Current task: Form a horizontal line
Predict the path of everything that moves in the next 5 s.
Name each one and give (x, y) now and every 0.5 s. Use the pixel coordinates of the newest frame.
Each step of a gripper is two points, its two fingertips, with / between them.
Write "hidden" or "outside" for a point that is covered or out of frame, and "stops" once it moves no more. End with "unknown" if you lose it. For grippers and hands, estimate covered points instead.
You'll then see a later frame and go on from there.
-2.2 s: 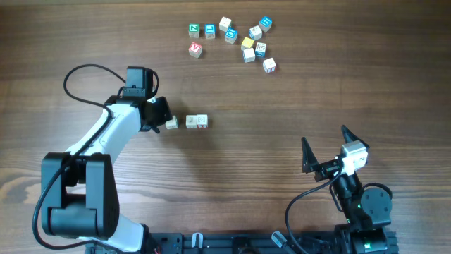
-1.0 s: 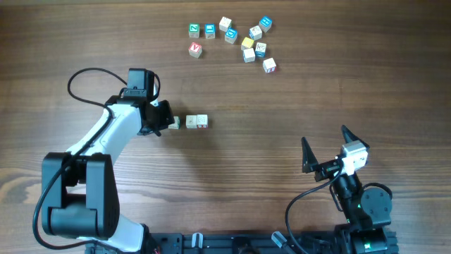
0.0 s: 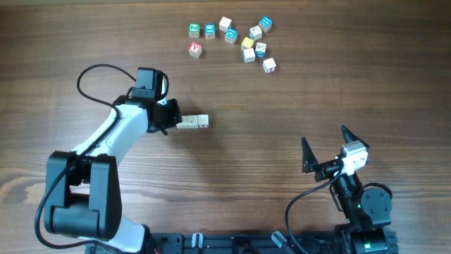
white letter block with red markings: (269, 65) (269, 65) (269, 65) (269, 65) (269, 65) (269, 65) (269, 65) hidden hidden (262, 95) (228, 123)
robot's left gripper: (173, 119)/(174, 119) (114, 128)/(140, 109) (111, 129)/(136, 109) stops
robot's right gripper: (304, 138)/(341, 126) (304, 138)/(341, 126) (304, 138)/(341, 126) (304, 137)/(340, 127) (308, 60)/(348, 55) (290, 59)/(295, 59) (261, 60)/(278, 55) (264, 64)/(276, 61) (269, 67)/(276, 65) (256, 95)/(263, 94) (223, 120)/(231, 120)

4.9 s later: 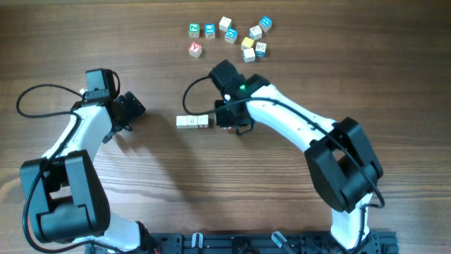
white letter block with red markings: (228, 123) hidden hidden (229, 120) (229, 120) hidden (226, 120) (225, 120) (223, 120) (220, 120) (217, 120)
robot's right gripper: (224, 120)/(232, 120) (225, 117)/(234, 117) (221, 117)/(237, 117) (232, 100)/(255, 101) (247, 104)/(247, 104) (238, 122)/(239, 122) (234, 120)/(235, 120) (233, 120)/(234, 120) (230, 117)/(232, 117) (228, 118)/(230, 118) (223, 120)/(226, 120)

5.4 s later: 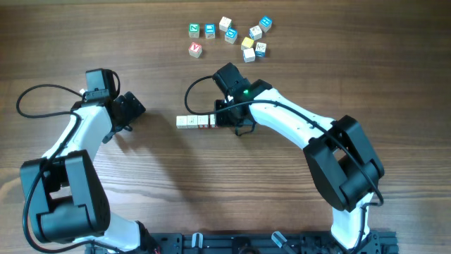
white letter block: (249, 55) (249, 55) (249, 55) (249, 55) (249, 55) hidden hidden hidden hidden hidden (247, 106)
robot's right gripper: (223, 120)/(225, 120) (223, 120)/(225, 120) (222, 119)/(224, 119) (222, 119)/(223, 119) (227, 116)/(243, 116) (230, 71)/(230, 71) (248, 46)/(270, 47) (241, 53)/(260, 50) (245, 56)/(255, 55) (251, 56)/(259, 56) (244, 103)/(252, 103)

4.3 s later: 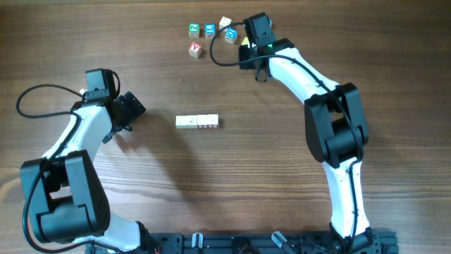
white letter block: hidden (247, 106) (243, 109) (237, 115) (233, 118) stops
robot's right gripper: (247, 57)/(255, 57) (250, 79)/(258, 79) (232, 117)/(240, 116) (227, 120)/(242, 119) (228, 105)/(245, 104) (229, 103)/(259, 104) (244, 103)/(244, 103) (238, 112)/(239, 112) (242, 112)/(243, 112) (243, 115)/(243, 115) (243, 116)/(243, 116)

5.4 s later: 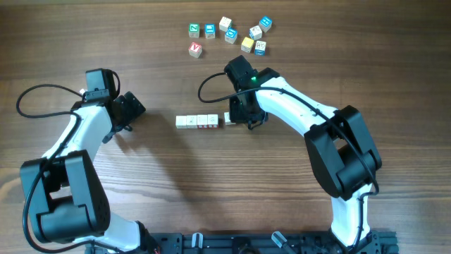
robot's right gripper: (243, 119)/(243, 119) (236, 122)/(237, 122) (235, 116)/(236, 116) (231, 116)/(232, 116) (235, 111)/(237, 111) (230, 93)/(230, 93) (225, 85)/(225, 85) (223, 86)/(223, 86) (218, 79)/(218, 79) (218, 83)/(218, 83) (218, 84)/(219, 84)

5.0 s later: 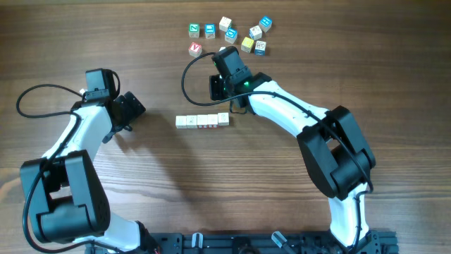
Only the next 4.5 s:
robot's right gripper: (218, 84)/(219, 84) (223, 99)/(224, 99) (223, 106)/(224, 106) (224, 110)/(224, 110) (249, 111)/(249, 111) (235, 121)/(235, 121) (233, 118)/(233, 118) (231, 117)/(231, 117) (249, 107)/(273, 111) (255, 87)/(285, 91)

